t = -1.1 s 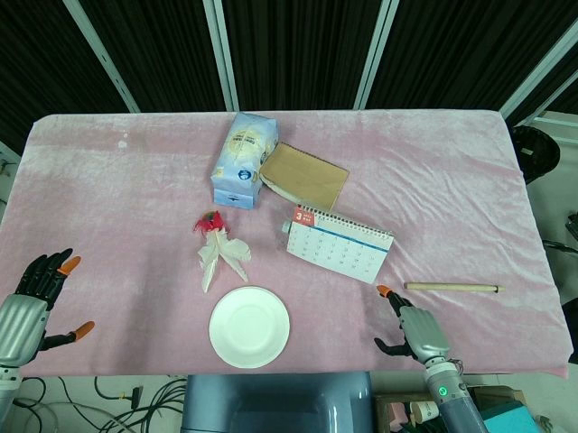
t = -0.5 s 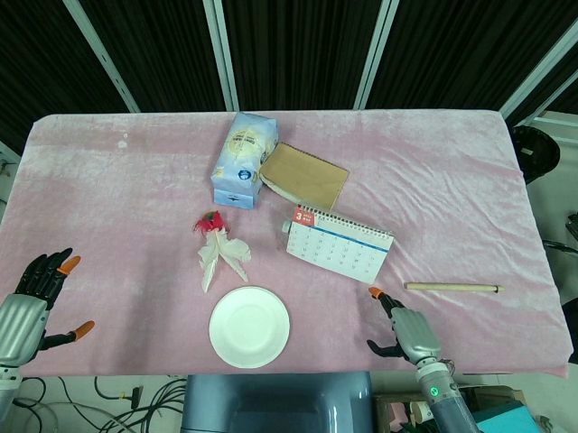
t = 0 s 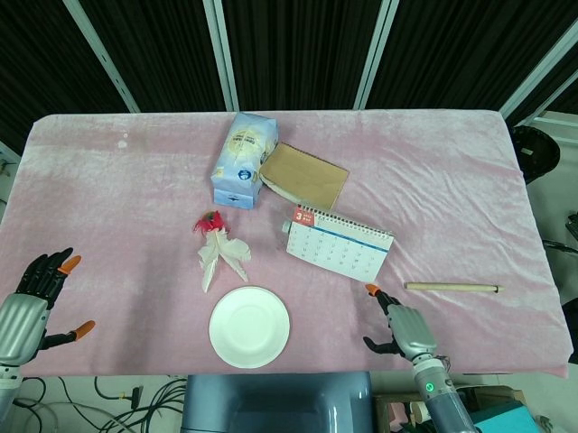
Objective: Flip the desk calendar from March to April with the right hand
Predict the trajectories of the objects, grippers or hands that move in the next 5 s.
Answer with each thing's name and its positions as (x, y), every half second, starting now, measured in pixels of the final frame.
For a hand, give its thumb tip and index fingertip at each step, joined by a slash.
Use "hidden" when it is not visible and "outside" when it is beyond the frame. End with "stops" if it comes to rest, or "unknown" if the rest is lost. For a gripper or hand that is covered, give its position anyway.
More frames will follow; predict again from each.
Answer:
white spiral desk calendar: (339, 244) (339, 244) (339, 241) (339, 240) (339, 240) (339, 240) (334, 242) (335, 237) (341, 224) (345, 217) (344, 220)
right robot hand: (364, 337)/(366, 285) (361, 333)/(365, 281) (363, 327)/(368, 276) (364, 320)/(371, 271) (363, 318)/(370, 270) (360, 316)/(367, 268) (349, 313)/(355, 267) (343, 304)/(348, 258) (350, 277)/(352, 228) (360, 254)/(364, 193) (359, 262)/(364, 188)

